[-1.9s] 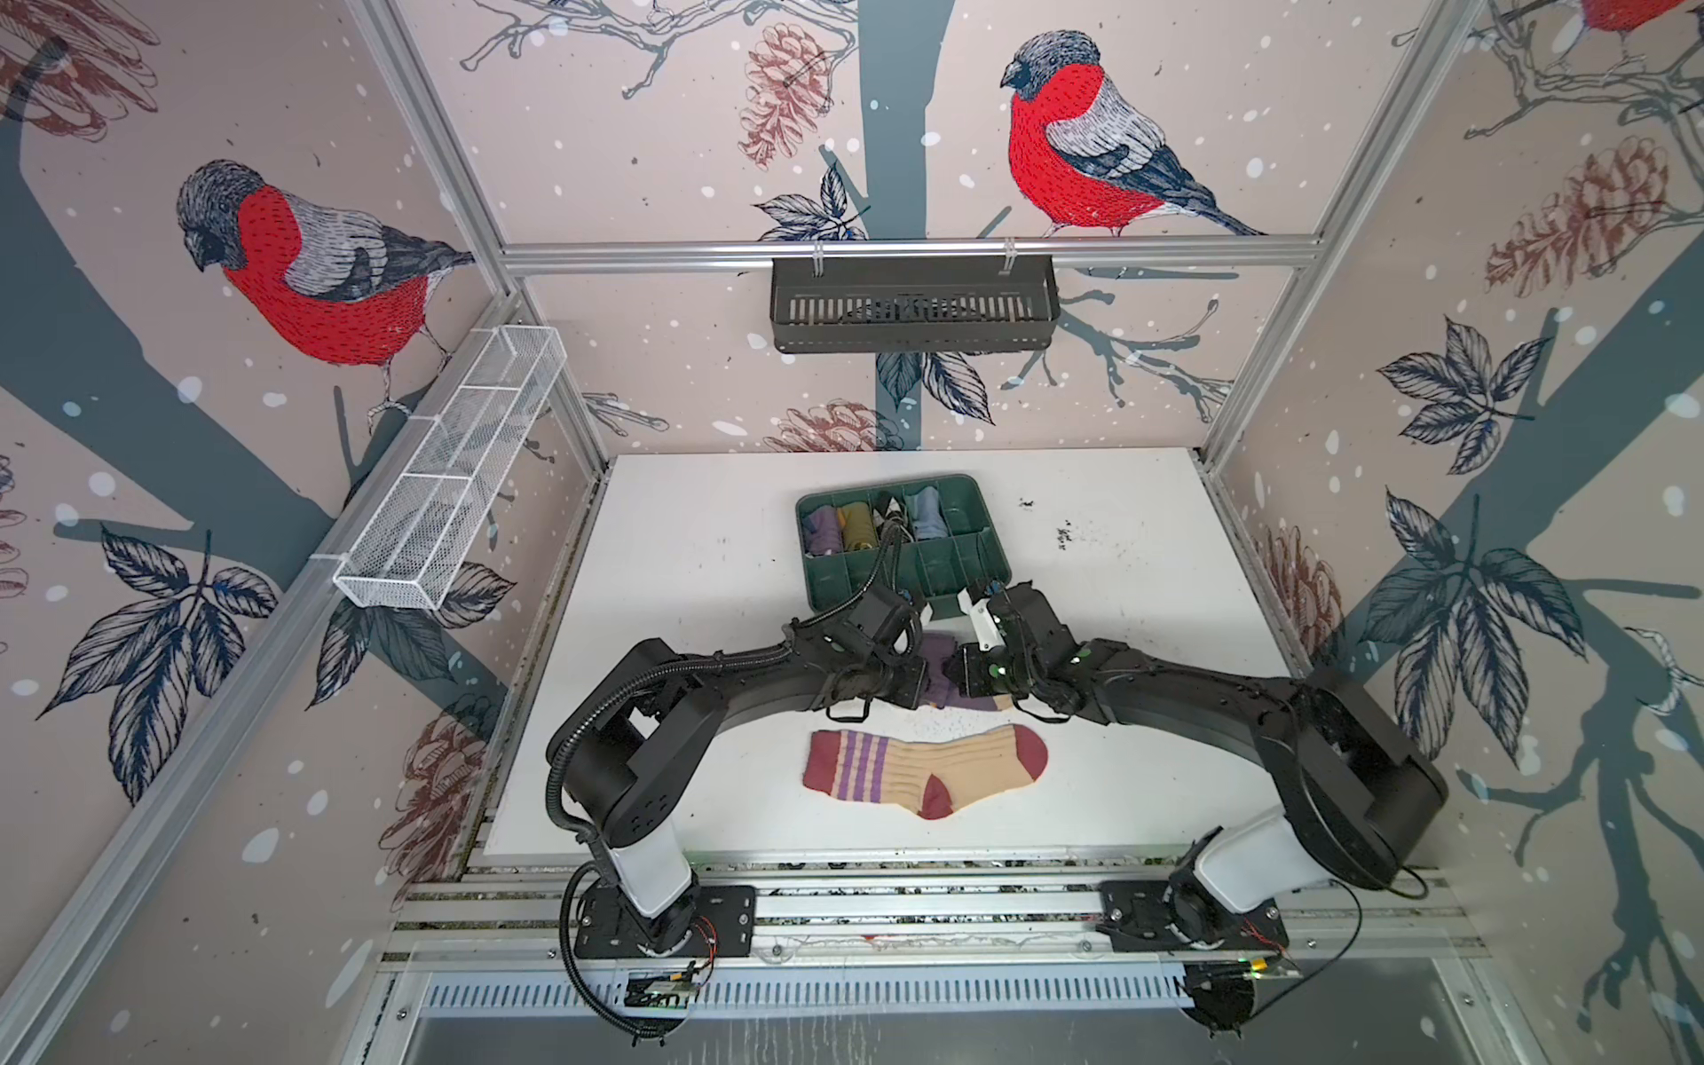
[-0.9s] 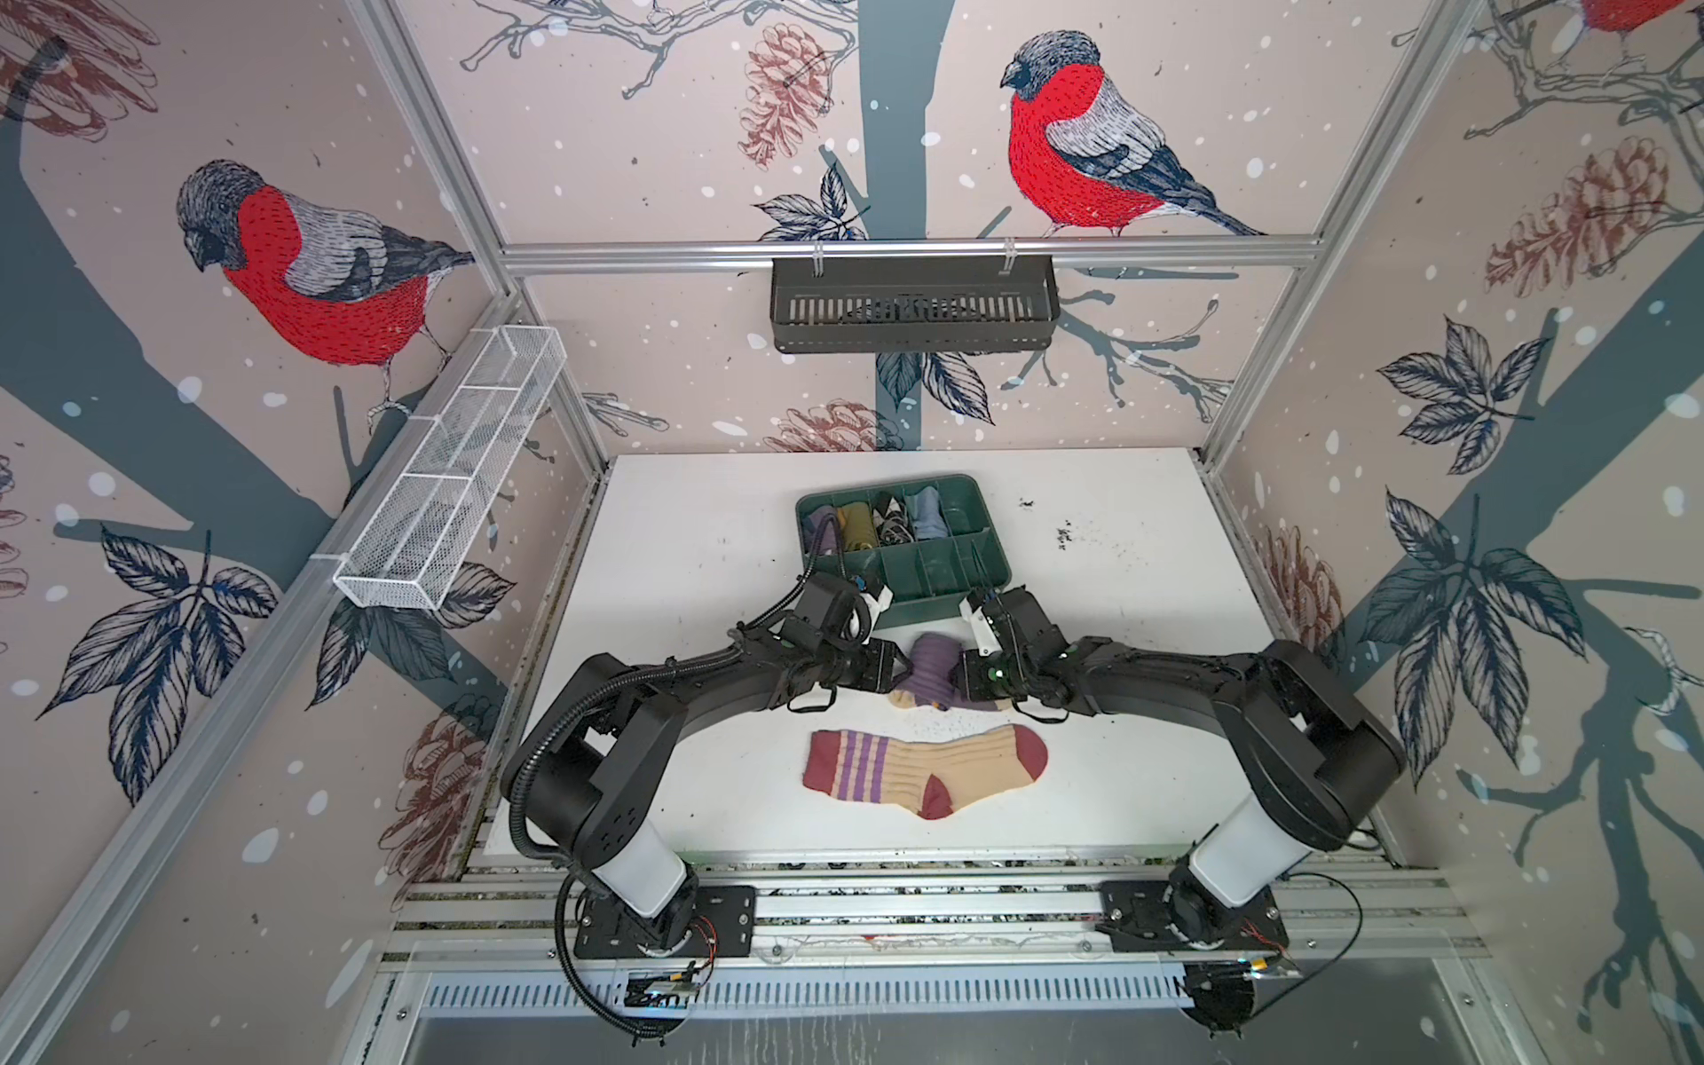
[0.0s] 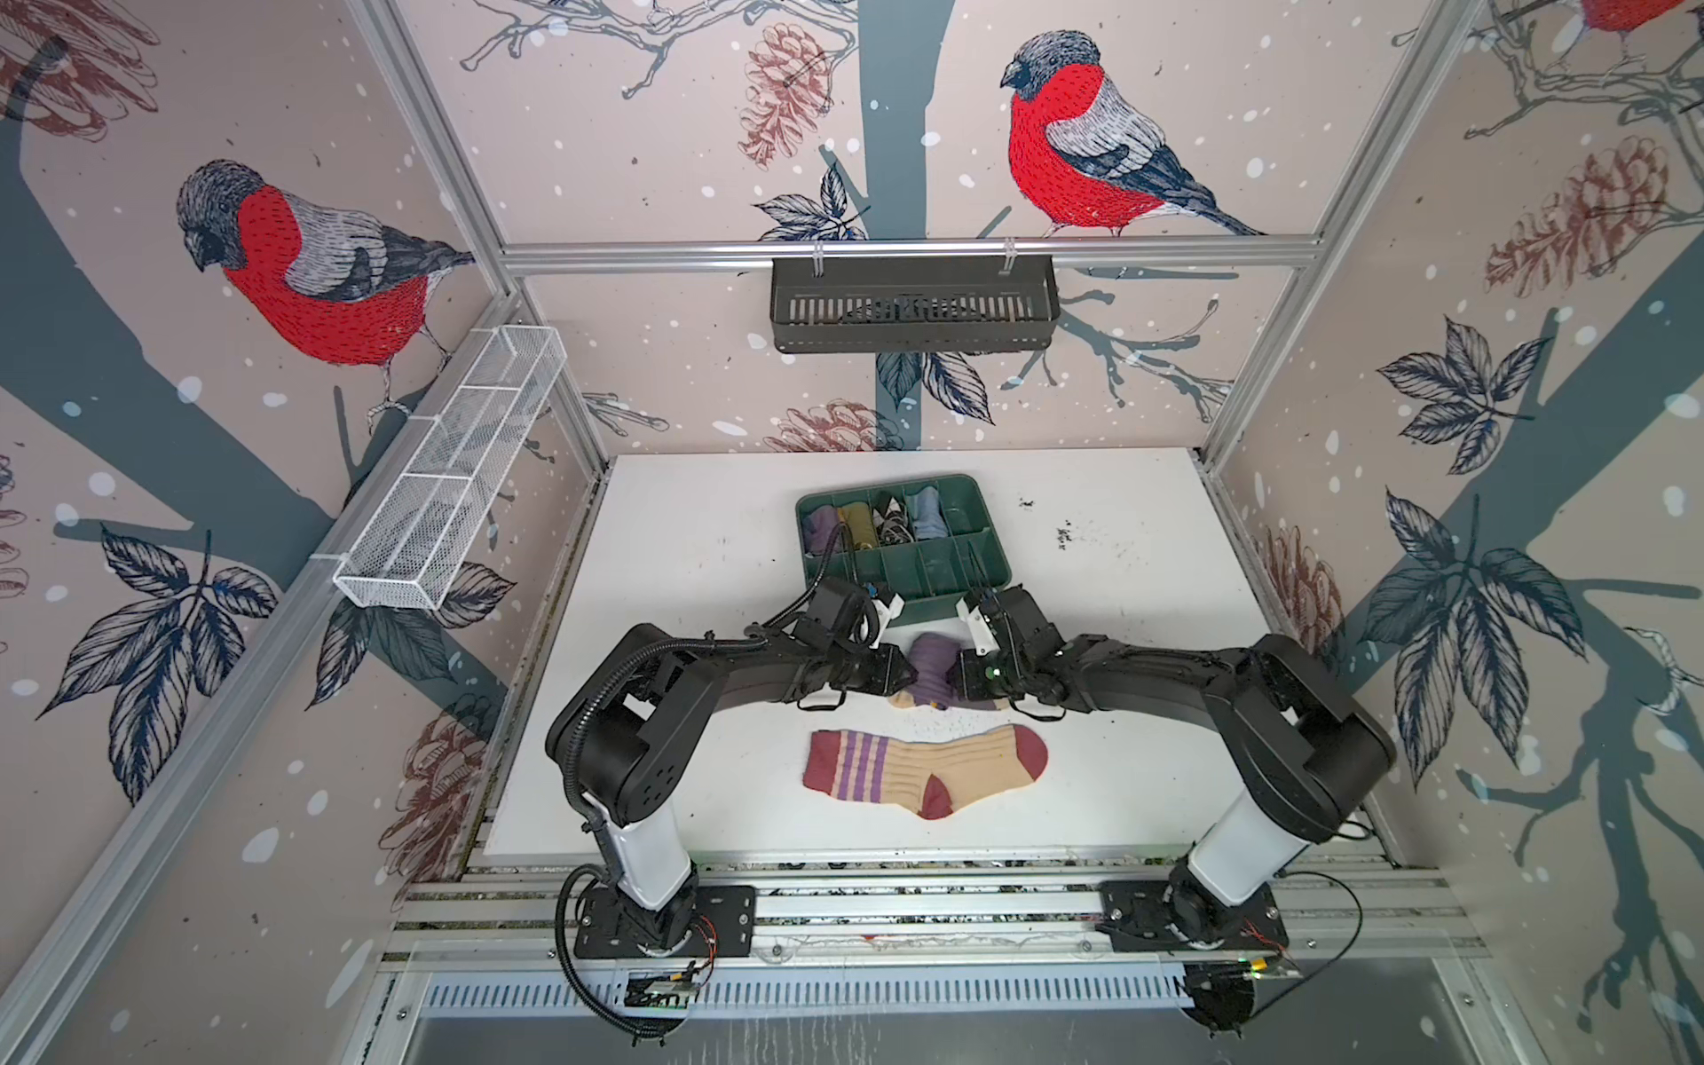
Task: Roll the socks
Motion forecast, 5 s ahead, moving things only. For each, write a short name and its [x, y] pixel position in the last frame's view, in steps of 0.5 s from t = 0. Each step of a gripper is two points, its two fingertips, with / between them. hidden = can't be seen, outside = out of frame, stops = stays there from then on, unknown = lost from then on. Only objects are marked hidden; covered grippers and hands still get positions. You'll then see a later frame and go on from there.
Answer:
purple and tan sock: [948, 674] [940, 671] [940, 676] [953, 682] [967, 690] [972, 692] [977, 695] stops
robot's left gripper: [909, 675]/[916, 677] [913, 665]/[914, 666] [924, 675]/[925, 675] [933, 680]/[934, 681] [943, 682]/[944, 682] [972, 692]/[973, 692] [983, 707]/[984, 708] [984, 701]/[985, 702] [990, 702]/[997, 706] [985, 681]/[992, 684] [986, 697]/[988, 698]
robot's right gripper: [947, 675]/[951, 675] [932, 677]/[936, 677] [925, 681]/[933, 680] [951, 666]/[967, 667] [983, 695]/[988, 696] [975, 694]/[977, 694] [985, 686]/[994, 688] [998, 674]/[1005, 675] [988, 671]/[993, 672] [991, 675]/[995, 676] [997, 663]/[1004, 665]

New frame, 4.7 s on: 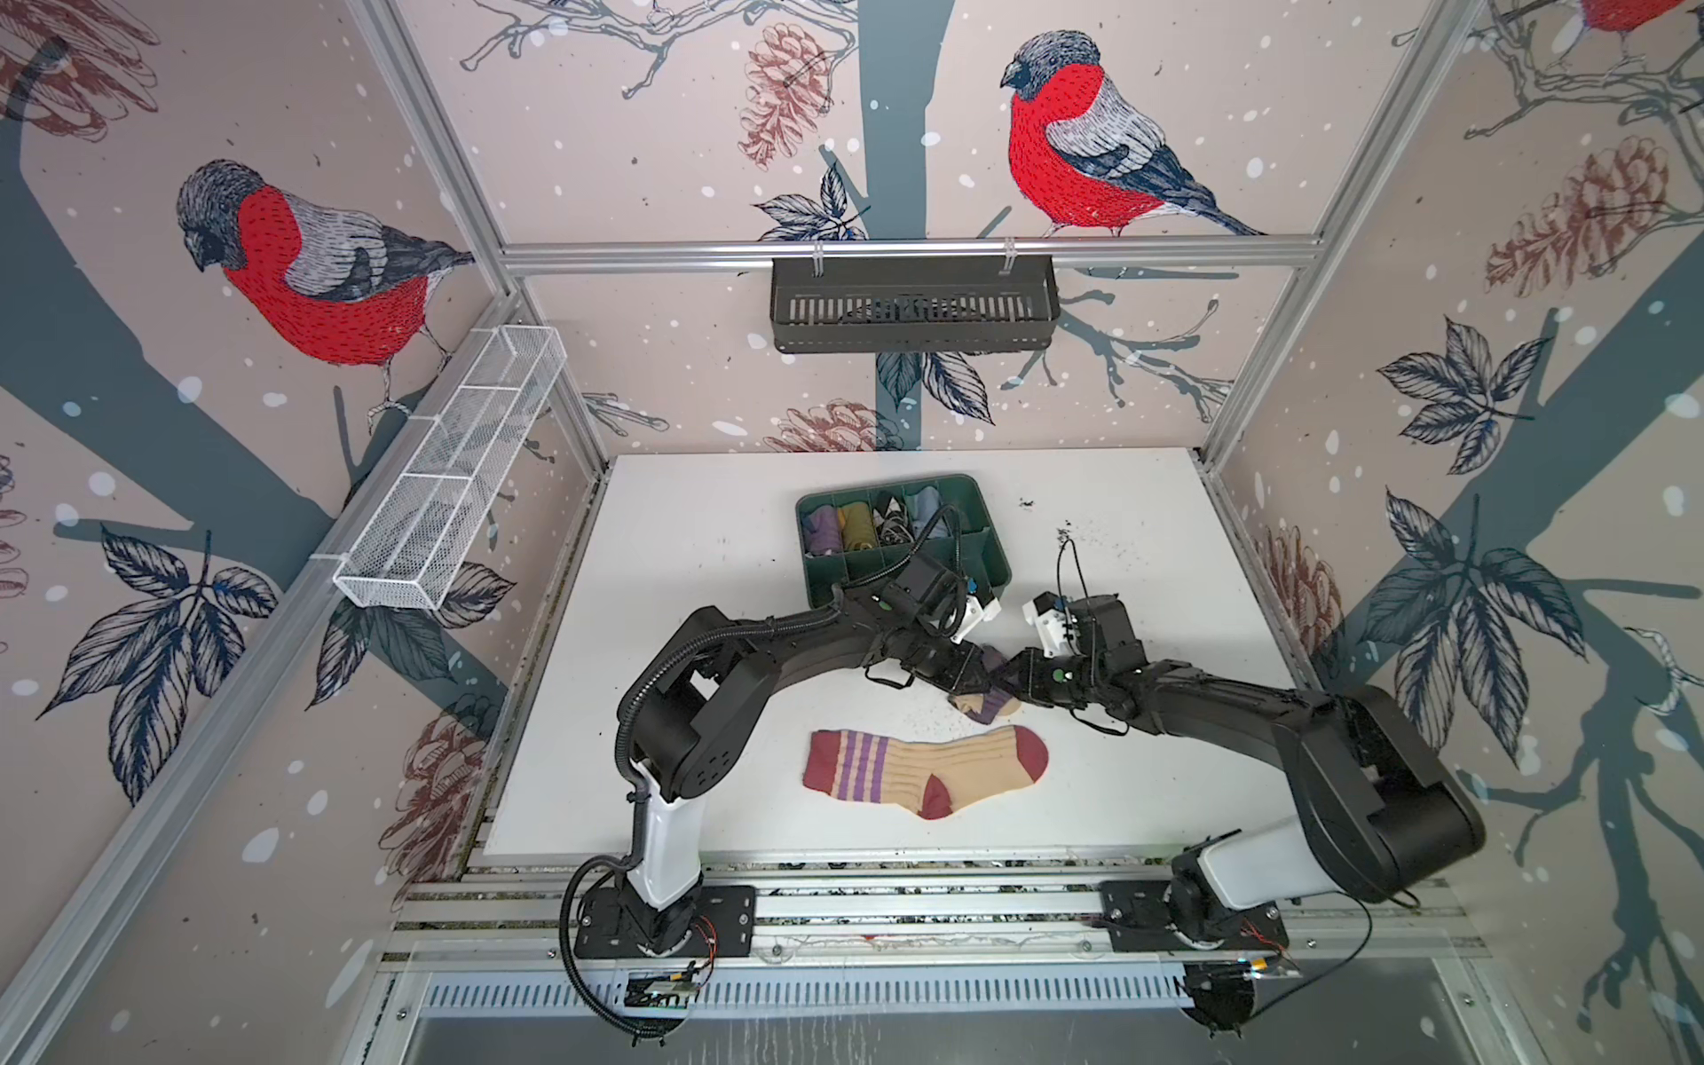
purple and tan sock: [985, 687] [983, 682] [981, 677] [973, 671] [946, 669] stops
robot's left gripper: [988, 687]/[991, 689] [985, 699]/[987, 700] [972, 669]/[980, 672] [941, 653]/[954, 656] [908, 666]/[925, 668] [898, 663]/[923, 664] [908, 663]/[933, 666] [916, 665]/[936, 670] [919, 675]/[935, 679] stops
robot's right gripper: [992, 673]/[998, 675] [997, 659]/[1004, 661] [996, 676]/[1005, 679] [986, 666]/[996, 668] [951, 671]/[962, 667] [941, 675]/[952, 670] [938, 675]/[950, 670] [940, 676]/[951, 671] [939, 676]/[950, 671] [940, 673]/[951, 669] [971, 657]/[988, 653]

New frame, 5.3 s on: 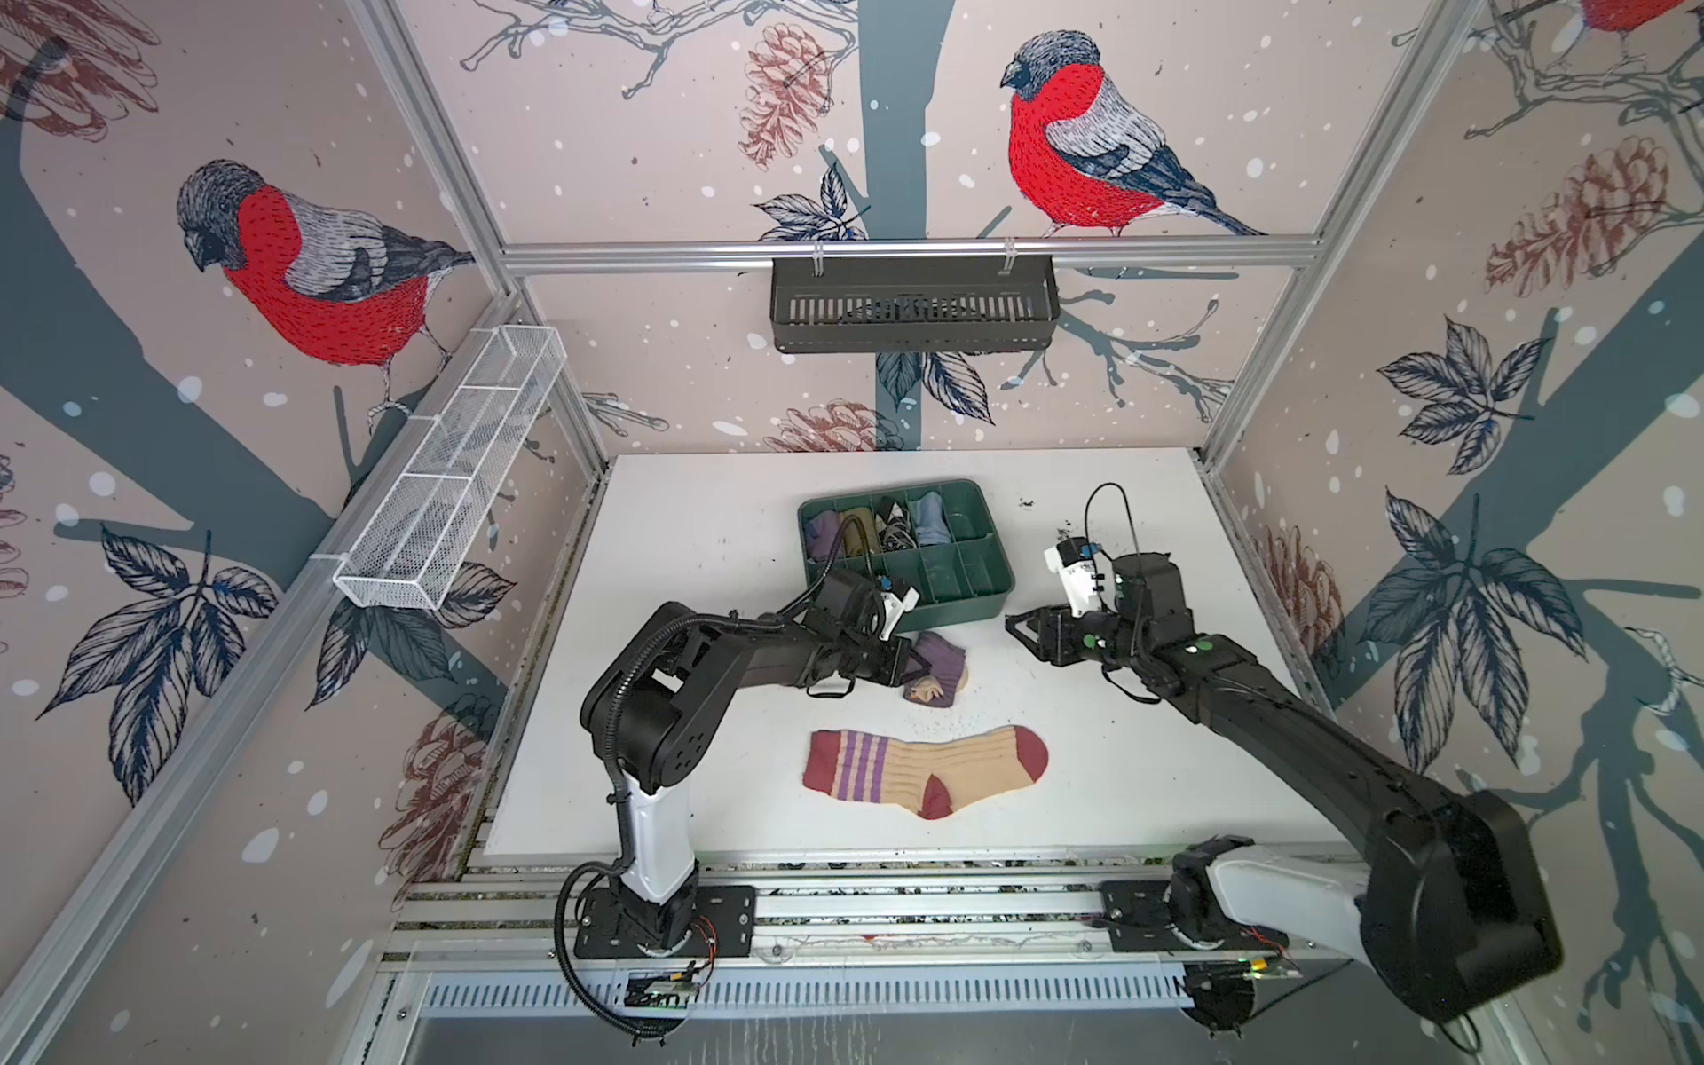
purple and tan sock: [934, 671] [923, 645] [894, 591] [851, 580] [839, 582] [831, 580] [826, 582] stops
robot's left gripper: [923, 671]/[926, 672] [923, 656]/[926, 657] [873, 577]/[878, 577] [839, 581]/[843, 580] [831, 578]/[835, 578] [817, 578]/[821, 578] [824, 581]/[829, 582] [810, 577]/[815, 577] stops

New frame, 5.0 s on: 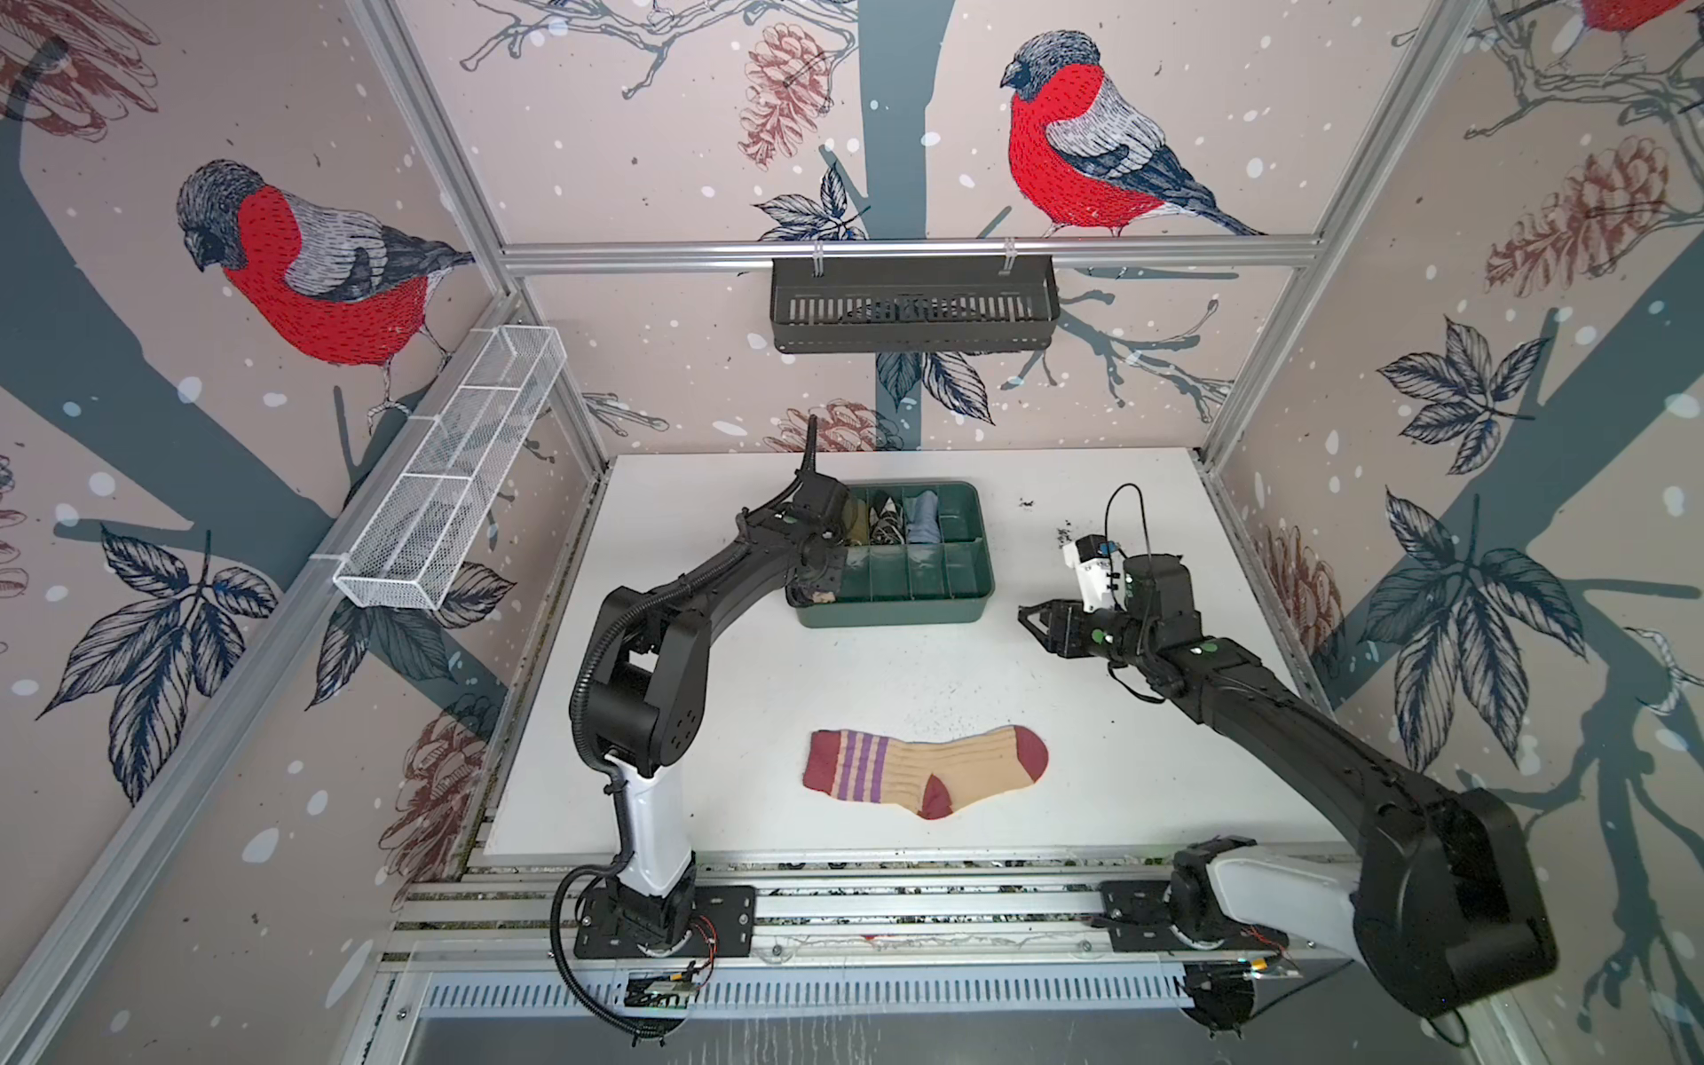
striped beige and red sock: [924, 769] [924, 769] [924, 769] [924, 769] [924, 769] [924, 769] [924, 767] [929, 748] [937, 703] stops
robot's left gripper: [806, 570]/[820, 572] [809, 580]/[820, 582] [800, 573]/[823, 576] [797, 569]/[824, 573] [798, 550]/[819, 553] [819, 600]/[819, 600] [868, 743]/[868, 743] [884, 759]/[884, 759] [864, 694]/[877, 697] [820, 677]/[849, 677] [829, 692]/[854, 692]
robot's right gripper: [1021, 615]/[1040, 615] [1022, 615]/[1040, 615] [1022, 615]/[1041, 615] [1022, 615]/[1041, 615] [1022, 615]/[1041, 615] [1009, 673]/[1021, 672] [993, 756]/[1005, 756] [994, 722]/[1006, 723] [1004, 677]/[1024, 678] [974, 669]/[999, 663] [956, 682]/[980, 674]

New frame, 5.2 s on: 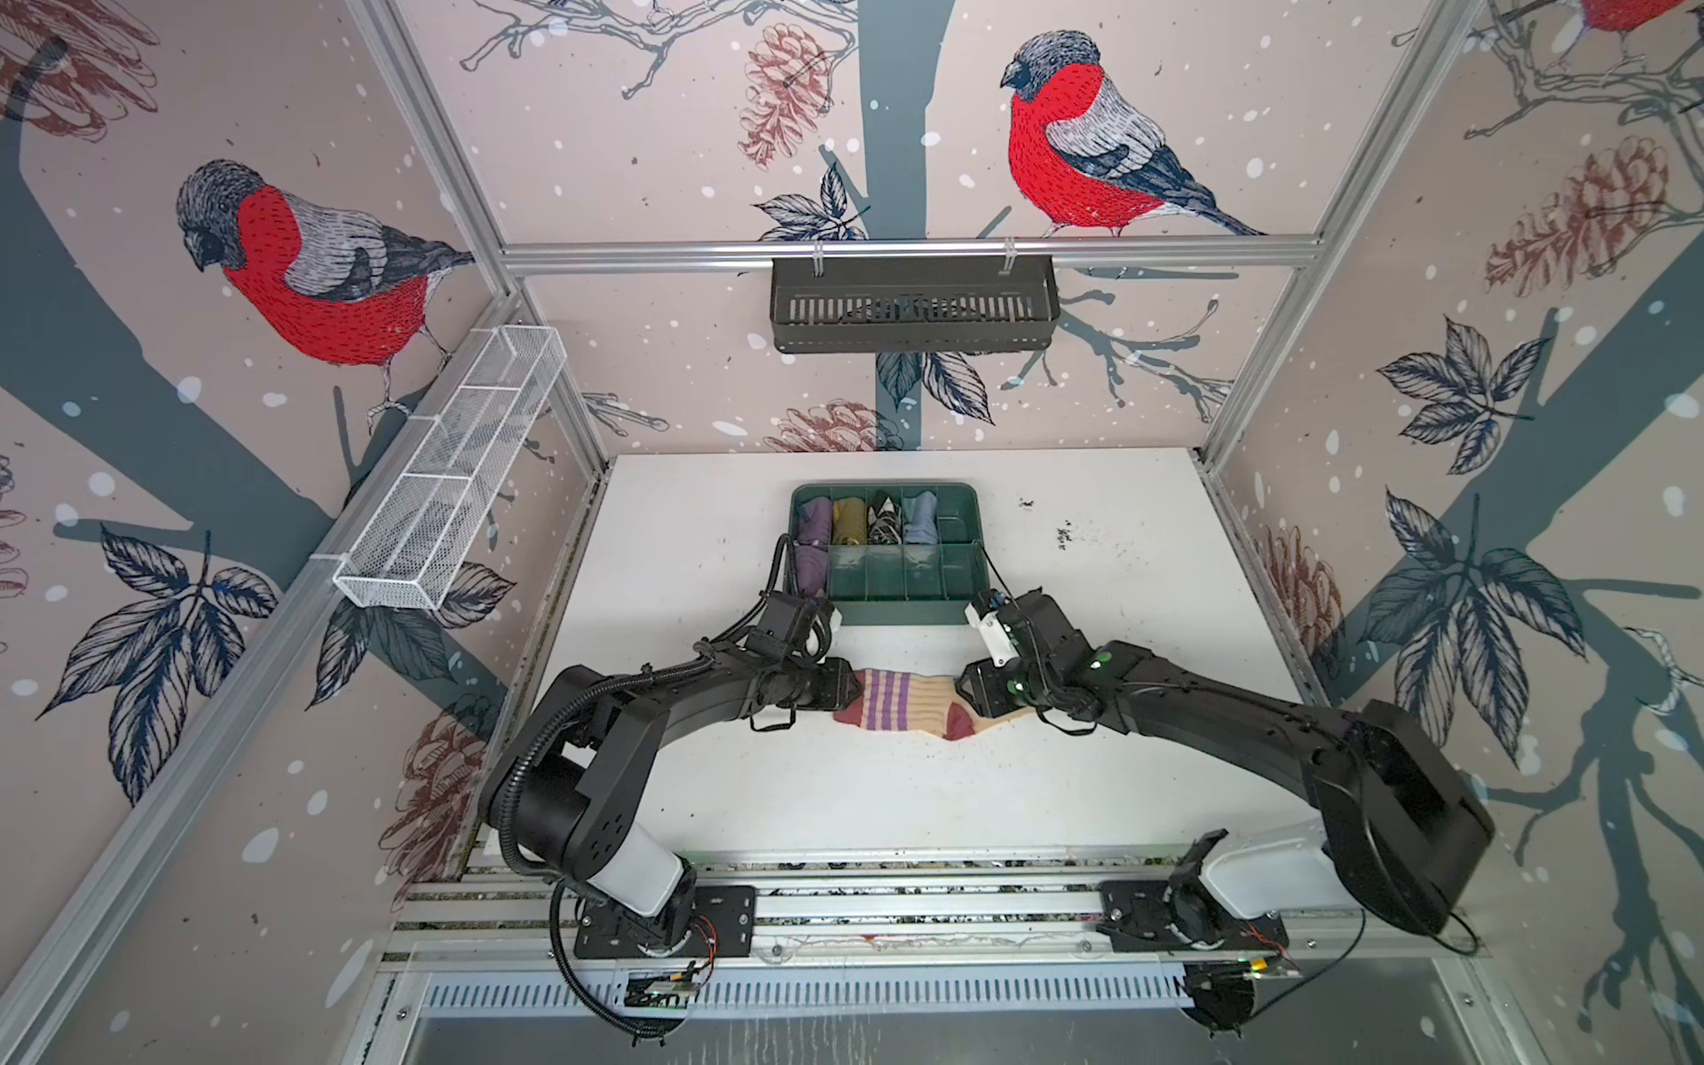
robot's left gripper: [839, 693]/[859, 693] [856, 696]/[856, 696] [855, 691]/[855, 691] [869, 678]/[869, 678] [898, 670]/[898, 670] [934, 679]/[934, 679] [939, 690]/[939, 690] [939, 682]/[939, 682] [938, 674]/[947, 674] [927, 648]/[929, 648] [887, 685]/[904, 684]
robot's right gripper: [956, 686]/[979, 679] [952, 694]/[972, 688] [956, 708]/[974, 703] [949, 707]/[966, 702] [941, 703]/[958, 698] [943, 701]/[959, 697] [962, 698]/[979, 694] [966, 698]/[984, 694] [967, 696]/[985, 692] [952, 678]/[964, 675] [928, 690]/[940, 686]

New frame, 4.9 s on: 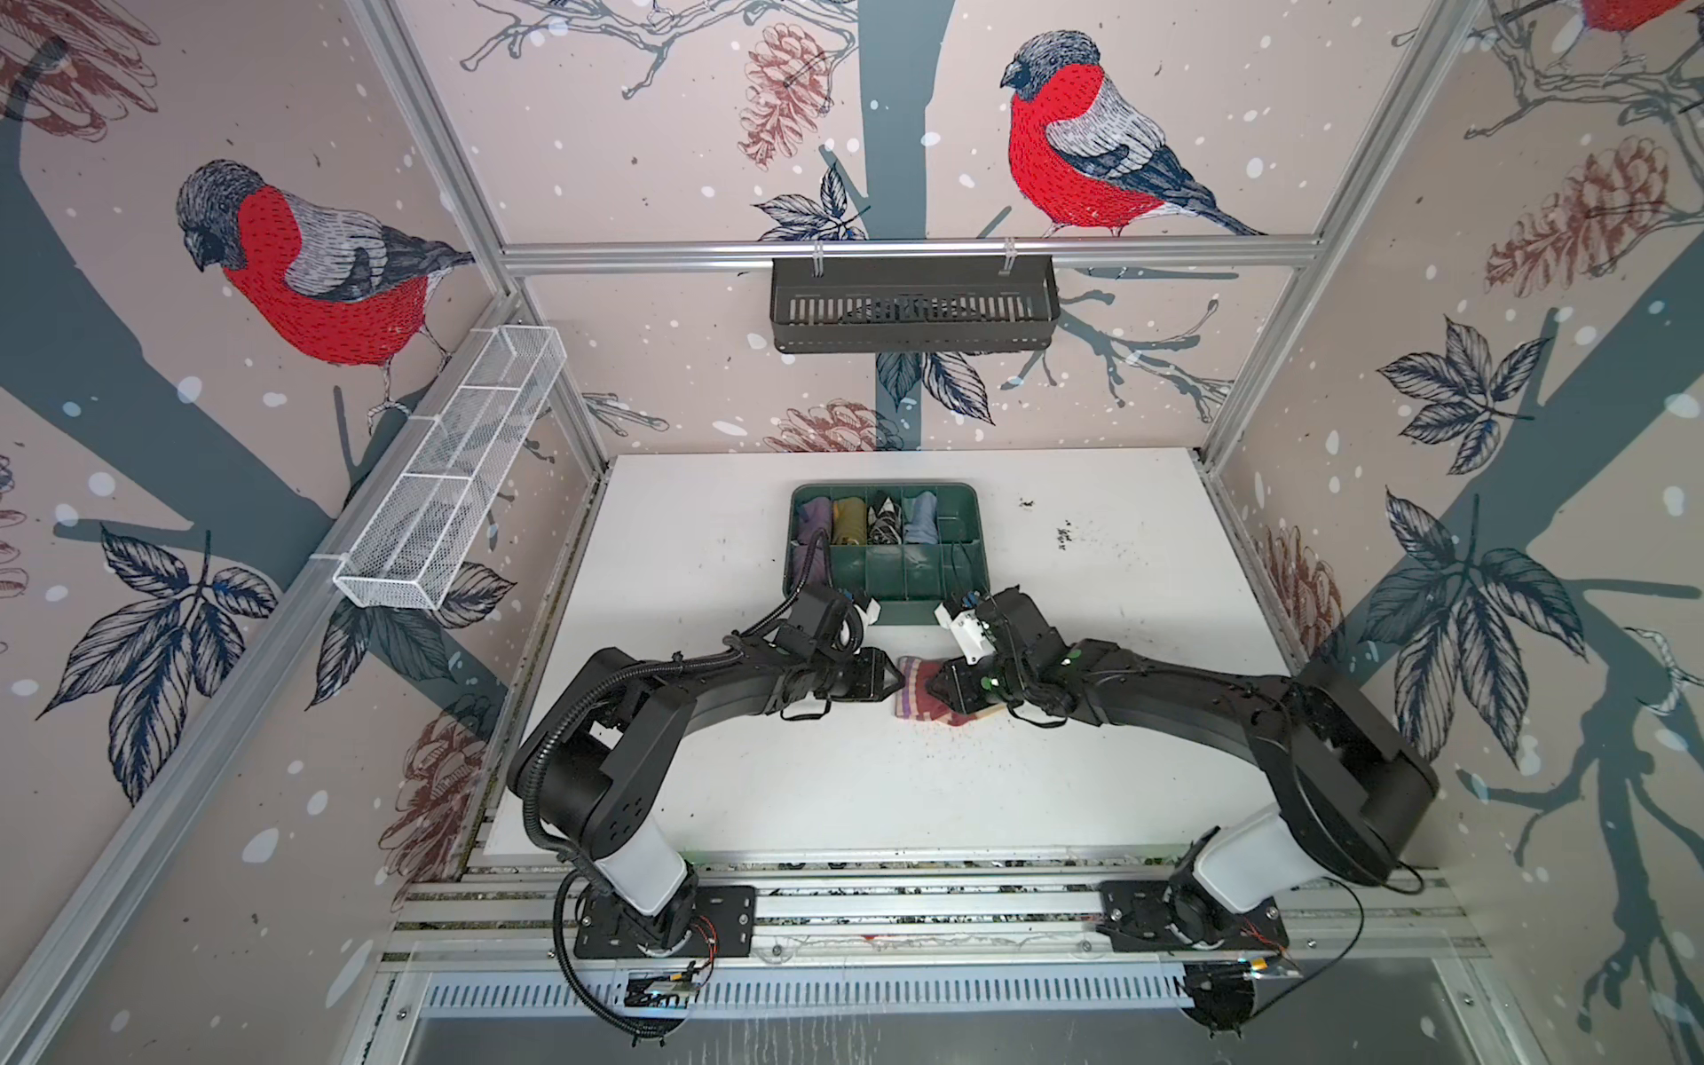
robot's left gripper: [886, 682]/[903, 682] [889, 686]/[906, 685] [898, 690]/[914, 689] [910, 690]/[910, 690] [905, 689]/[905, 689] [880, 682]/[881, 682] [875, 673]/[875, 674] [893, 666]/[894, 666] [917, 680]/[918, 681] [930, 685]/[937, 688] [930, 685]/[943, 690]
robot's right gripper: [927, 687]/[939, 683] [937, 695]/[949, 692] [935, 694]/[947, 691] [934, 693]/[945, 690] [949, 670]/[968, 667] [961, 691]/[971, 690] [947, 694]/[956, 693] [941, 694]/[950, 693] [941, 694]/[950, 693] [943, 695]/[952, 694] [951, 686]/[962, 684]

